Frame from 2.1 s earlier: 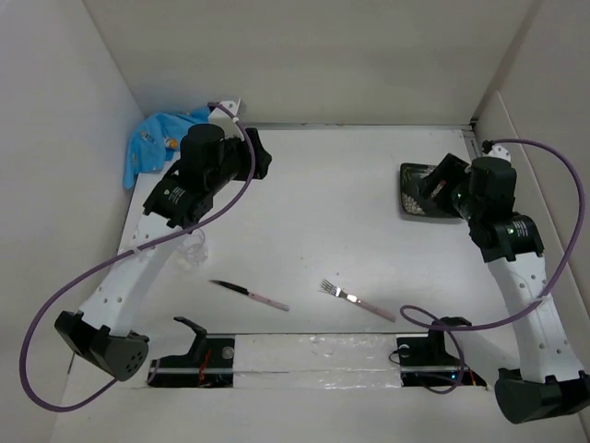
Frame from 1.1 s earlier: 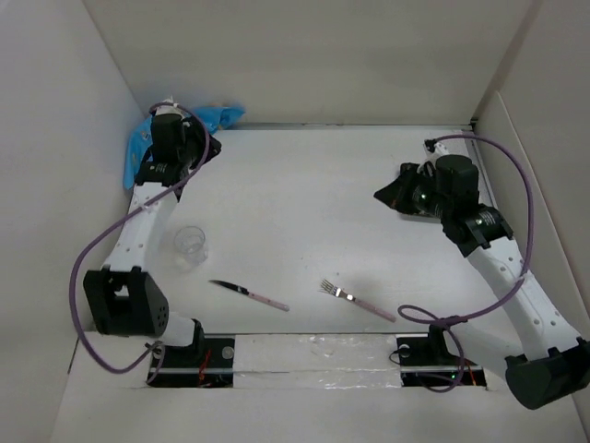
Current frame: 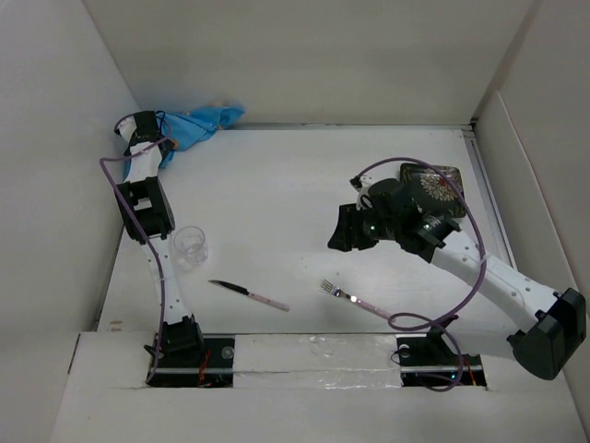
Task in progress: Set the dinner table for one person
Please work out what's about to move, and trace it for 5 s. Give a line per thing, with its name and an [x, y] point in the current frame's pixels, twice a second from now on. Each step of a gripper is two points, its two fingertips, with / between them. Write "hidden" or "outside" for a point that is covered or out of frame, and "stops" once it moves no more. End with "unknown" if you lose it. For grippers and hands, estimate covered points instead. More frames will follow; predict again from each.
blue patterned cloth placemat: [171, 138] [175, 138] [252, 146] [291, 155] [279, 184] [277, 184] [285, 134] [327, 134] [324, 154] [320, 183] [325, 188]
robot's left gripper: [152, 168]/[164, 153] [175, 160]/[176, 159] [236, 78]/[238, 77] [230, 122]/[231, 121] [226, 144]/[227, 143] [226, 145]/[227, 144] [217, 103]/[216, 101] [224, 116]/[223, 114] [208, 120]/[192, 100] [219, 97]/[232, 82] [294, 190]/[305, 193]
robot's right gripper: [328, 244]/[340, 242] [318, 231]/[330, 229] [340, 194]/[345, 194] [352, 176]/[372, 178] [344, 205]/[359, 208] [330, 199]/[330, 199] [356, 103]/[356, 103] [381, 90]/[381, 90] [394, 95]/[394, 95] [377, 216]/[377, 216] [379, 209]/[379, 209]

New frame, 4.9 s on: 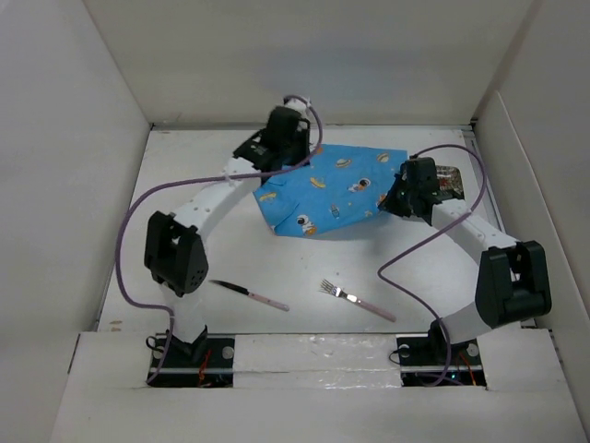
blue patterned cloth placemat: [325, 187] [325, 189] [325, 189] [325, 190] [325, 190] [334, 189] [311, 174] [301, 162] [291, 113] [297, 161] [301, 188]
robot's left gripper: [302, 154]/[307, 154] [286, 193]/[297, 195] [287, 200]/[300, 203] [288, 203]/[300, 206] [293, 206]/[296, 207] [277, 187]/[280, 187] [211, 135]/[213, 134] [208, 87]/[210, 86] [187, 94]/[188, 92] [216, 205]/[217, 204] [214, 216]/[215, 215]
robot's right gripper: [379, 206]/[379, 206] [378, 213]/[378, 213] [379, 214]/[379, 214] [381, 213]/[381, 213] [382, 213]/[382, 213] [383, 214]/[383, 214] [407, 156]/[407, 156] [382, 96]/[382, 96] [386, 91]/[386, 91] [366, 208]/[366, 208] [369, 217]/[369, 217]

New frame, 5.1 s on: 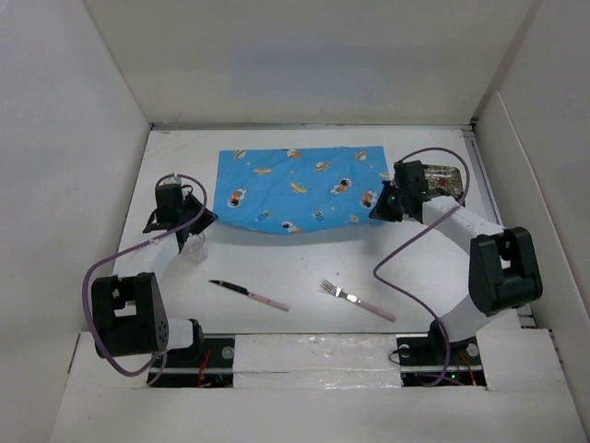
blue patterned cloth placemat: [301, 188] [302, 199] stops
robot's left gripper: [213, 217]/[215, 215] [210, 224]/[218, 217] [224, 199]/[232, 195] [257, 217]/[264, 214] [252, 217]/[260, 214] [250, 218]/[258, 215] [247, 230]/[255, 226] [299, 195]/[302, 195] [294, 213]/[301, 213] [289, 209]/[296, 210] [289, 204]/[295, 204]
robot's right gripper: [370, 215]/[370, 215] [369, 224]/[383, 228] [395, 225]/[395, 225] [385, 230]/[385, 230] [384, 204]/[400, 209] [374, 233]/[374, 233] [373, 240]/[377, 241] [421, 201]/[425, 209] [422, 209]/[423, 221] [411, 203]/[411, 213] [421, 202]/[421, 202]

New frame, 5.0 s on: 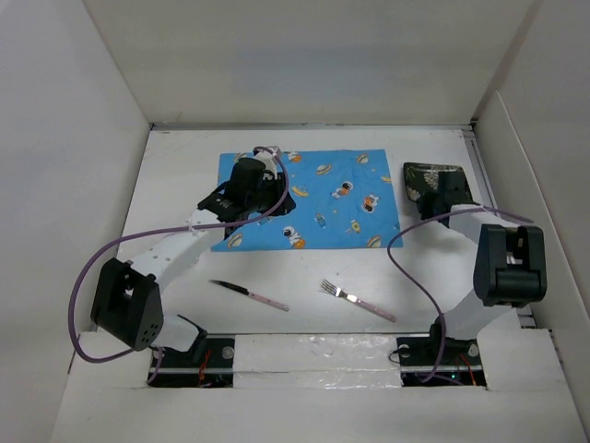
dark square floral plate: [438, 188] [417, 176] [329, 178] [313, 188] [304, 195] stops
clear drinking glass: [184, 248] [184, 248] [184, 248] [184, 248] [184, 248] [184, 248] [184, 248] [184, 248] [187, 243] [232, 197] [376, 129]
robot's left gripper: [289, 204]/[295, 204] [284, 175]/[297, 176] [248, 173]/[265, 173] [242, 192]/[259, 191] [243, 196]/[260, 195] [247, 190]/[253, 190] [236, 174]/[239, 173] [198, 199]/[208, 197] [202, 209]/[213, 209] [219, 203]/[231, 202] [254, 205]/[265, 204]
robot's right gripper: [421, 202]/[421, 202] [442, 183]/[442, 183] [345, 208]/[345, 208] [328, 207]/[329, 207] [326, 211]/[327, 212] [334, 198]/[341, 202] [281, 196]/[281, 196] [184, 231]/[202, 228] [195, 244]/[196, 244] [239, 183]/[239, 183] [391, 137]/[391, 137]

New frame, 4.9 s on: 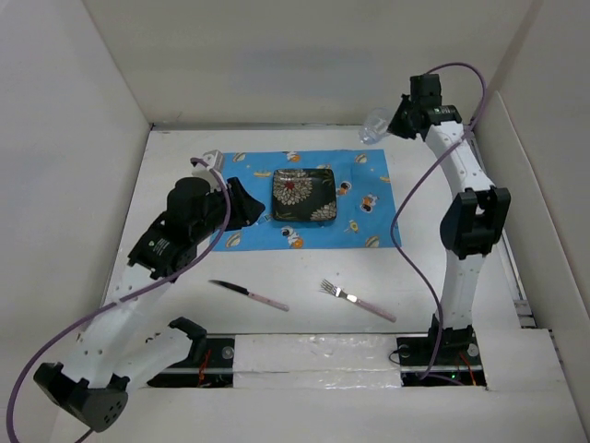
clear drinking glass: [375, 126] [381, 146] [372, 153] [374, 155] [375, 155] [375, 155] [375, 155] [375, 155] [375, 155] hidden [375, 155]
pink-handled knife: [250, 294] [250, 294] [250, 294] [250, 294] [250, 294] [250, 294] [250, 292] [258, 278] [324, 169] [358, 187] [360, 191]
robot's left gripper: [251, 207]/[263, 205] [264, 196]/[275, 195] [265, 196]/[276, 195] [263, 196]/[274, 196] [249, 176]/[252, 176] [206, 149]/[218, 146] [202, 160]/[214, 157] [198, 162]/[210, 158] [209, 153]/[222, 151] [228, 177]/[240, 176] [231, 177]/[242, 176]
robot's right gripper: [388, 130]/[388, 130] [394, 148]/[394, 148] [387, 154]/[387, 154] [383, 151]/[390, 154] [357, 146]/[357, 146] [277, 283]/[287, 273] [265, 298]/[273, 286] [266, 296]/[266, 296] [326, 187]/[326, 187] [361, 200]/[361, 200] [362, 206]/[366, 207]

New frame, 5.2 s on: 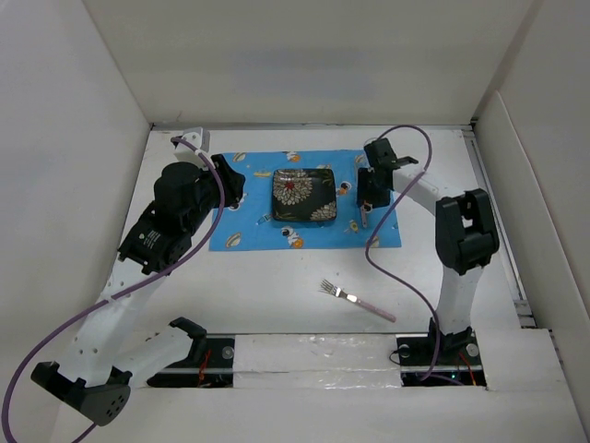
pink-handled fork: [358, 301] [358, 301] [358, 301] [337, 295] [274, 248] [250, 195] stops
robot's left gripper: [231, 177]/[242, 176] [237, 176]/[240, 175] [237, 172]/[241, 172] [230, 172]/[234, 172] [222, 173]/[226, 172] [220, 171]/[224, 170] [230, 178]/[235, 178] [231, 178]/[236, 178] [233, 178]/[238, 178] [231, 176]/[240, 175] [210, 147]/[252, 143]
robot's right gripper: [360, 205]/[373, 206] [354, 285]/[366, 283] [356, 304]/[376, 300] [342, 311]/[344, 311] [252, 237]/[254, 237] [248, 202]/[250, 202] [248, 211]/[250, 211] [248, 212]/[250, 212] [250, 207]/[252, 207] [243, 201]/[256, 203] [295, 137]/[321, 139]

